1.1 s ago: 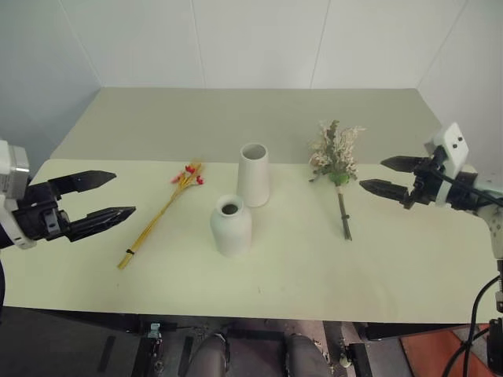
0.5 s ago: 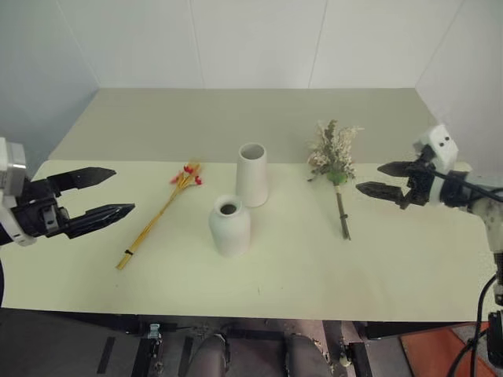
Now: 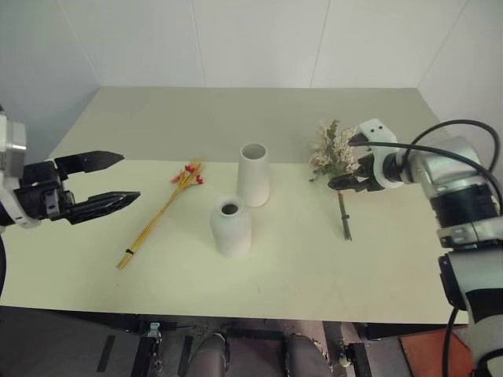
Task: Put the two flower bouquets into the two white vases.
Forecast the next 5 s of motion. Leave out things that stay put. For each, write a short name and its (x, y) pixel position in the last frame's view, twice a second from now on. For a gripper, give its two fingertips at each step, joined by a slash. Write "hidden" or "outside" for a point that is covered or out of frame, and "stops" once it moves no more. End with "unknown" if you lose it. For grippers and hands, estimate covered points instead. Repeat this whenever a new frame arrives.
cream and pink flower bouquet: (336, 168) (334, 167) (308, 131) (287, 70) (266, 9) (245, 46) (239, 82) (235, 96) stops
left gripper: (124, 157)/(141, 193) (129, 157)/(144, 194) (127, 156)/(143, 192) (125, 155)/(141, 190) (123, 154)/(139, 188) (124, 153)/(141, 186) (124, 152)/(141, 185) (125, 156)/(142, 187) (127, 176)/(132, 180) (136, 187)/(141, 192) (144, 199)/(147, 204)
right gripper: (347, 143)/(328, 185) (336, 154)/(333, 190) (314, 131)/(314, 157) (284, 90)/(281, 104) (254, 50)/(248, 51) (243, 87)/(235, 91) (244, 128)/(231, 134) (267, 140)/(245, 159) (289, 146)/(277, 174) (289, 151)/(282, 181) (290, 156)/(286, 189)

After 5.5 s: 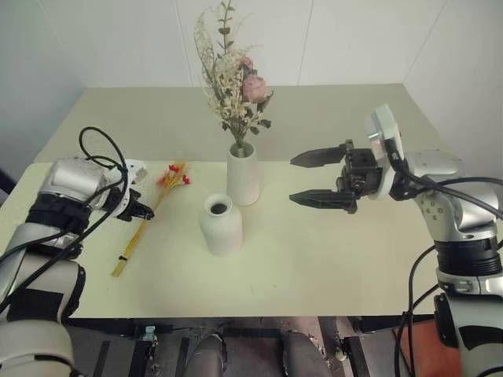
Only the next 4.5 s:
cream and pink flower bouquet: (236, 96) (239, 96) (244, 97) (245, 97) (244, 97) (244, 97) (244, 97) (244, 97) (241, 97) (246, 96)
yellow wheat bouquet with red flowers: (153, 211) (140, 110) (141, 56) (175, 63) (200, 82) (200, 69) (207, 81) (219, 104) (215, 141) (228, 141)
left gripper: (152, 210)/(154, 216) (144, 125)/(147, 128) (151, 66)/(156, 70) (183, 81)/(189, 85) (211, 130)/(216, 133) (211, 105)/(216, 109) (213, 115)/(219, 121) (218, 138)/(226, 145) (177, 162)/(189, 186) (139, 172)/(152, 205)
right gripper: (290, 162)/(289, 197) (294, 168)/(293, 201) (300, 173)/(300, 206) (303, 174)/(302, 206) (305, 174)/(303, 206) (305, 171)/(302, 203) (304, 172)/(301, 204) (303, 173)/(300, 204) (306, 174)/(302, 205) (326, 168)/(317, 197)

